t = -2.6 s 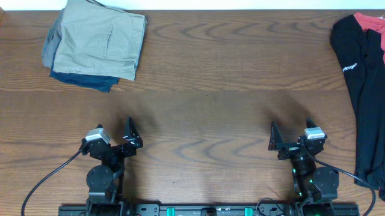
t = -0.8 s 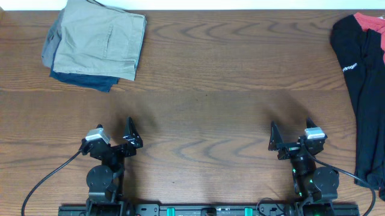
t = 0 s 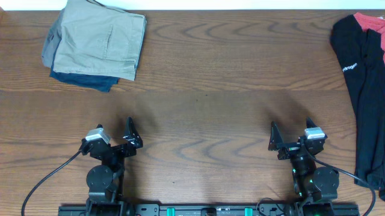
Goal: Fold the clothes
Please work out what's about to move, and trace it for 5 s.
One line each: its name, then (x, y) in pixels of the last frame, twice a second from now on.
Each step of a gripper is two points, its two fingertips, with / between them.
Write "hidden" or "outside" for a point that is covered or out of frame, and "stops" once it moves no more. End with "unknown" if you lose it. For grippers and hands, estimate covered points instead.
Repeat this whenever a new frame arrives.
robot's right gripper: (274, 122)/(305, 119) (274, 122)/(305, 119) (274, 122)/(305, 119) (274, 120)/(306, 116) (282, 122)/(309, 109) (303, 68)/(342, 70) (339, 18)/(378, 27) (367, 37)/outside (369, 61)/outside (365, 57)/outside (360, 61)/(374, 64)

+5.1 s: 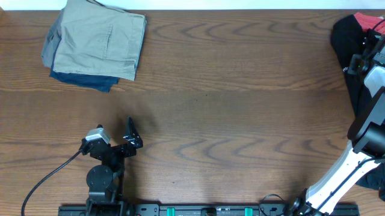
black t-shirt: (368, 96) (368, 96) (368, 96) (368, 95) (362, 91) (326, 90) (242, 90) (216, 90) stops
robot's right gripper: (360, 62)/(372, 64) (363, 61)/(375, 64) (367, 56)/(378, 59) (372, 58)/(372, 58) (380, 20)/(380, 20) (251, 26)/(251, 26) (152, 78)/(153, 78) (148, 95)/(172, 80) (225, 83)/(256, 80) (253, 88)/(283, 93) (240, 127)/(264, 130)

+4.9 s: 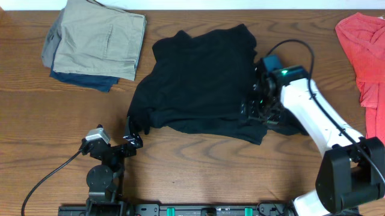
black t-shirt: (214, 91) (214, 91) (214, 91) (214, 91) (213, 92) (214, 94) (220, 97) stops
robot's left gripper: (102, 126)/(129, 118) (102, 126)/(129, 118) (102, 126)/(129, 118) (102, 126)/(129, 118) (102, 126)/(129, 118) (102, 126)/(129, 118) (102, 126)/(129, 118) (102, 126)/(129, 118) (103, 126)/(130, 118) (140, 125)/(160, 129) (150, 126)/(169, 138)
robot's right gripper: (241, 122)/(267, 127) (246, 133)/(268, 138) (248, 133)/(267, 139) (250, 138)/(266, 143) (258, 140)/(258, 140) (287, 153)/(287, 153) (298, 133)/(315, 146) (281, 117)/(306, 135) (279, 109)/(299, 132) stops

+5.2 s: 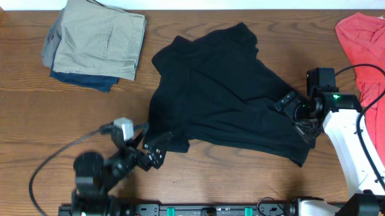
black t-shirt: (221, 98) (221, 98) (221, 98) (221, 98) (221, 98) (221, 98) (221, 98) (221, 98) (220, 99) (219, 102) (216, 109)
robot's left gripper: (149, 124)/(170, 133) (145, 126)/(169, 123) (131, 130)/(157, 124) (135, 136)/(162, 132) (133, 137)/(160, 132) (132, 143)/(159, 137) (135, 146)/(162, 140) (137, 147)/(160, 142) (144, 148)/(155, 145) (147, 155)/(148, 155) (141, 158)/(141, 158)

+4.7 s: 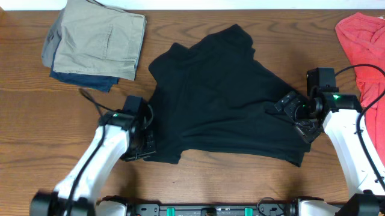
black t-shirt: (218, 104) (215, 112) (215, 115) (216, 115) (216, 115) (216, 115) (216, 115) (226, 113) (242, 109) (254, 107) (254, 107)
robot's left gripper: (145, 154)/(145, 154) (138, 166)/(139, 166) (143, 161)/(144, 161) (142, 156)/(149, 153) (132, 161)/(159, 150) (132, 162)/(159, 150) (132, 161)/(159, 150) (132, 160)/(159, 149) (135, 153)/(161, 141) (141, 147)/(166, 136) (142, 148)/(167, 137)
robot's right gripper: (279, 108)/(299, 132) (279, 106)/(298, 130) (284, 107)/(306, 129) (321, 107)/(338, 134) (321, 115)/(336, 134) (319, 121)/(331, 136) (326, 126)/(326, 126) (341, 103)/(341, 103) (371, 58)/(374, 63) (343, 63)/(361, 87) (328, 92)/(348, 117)

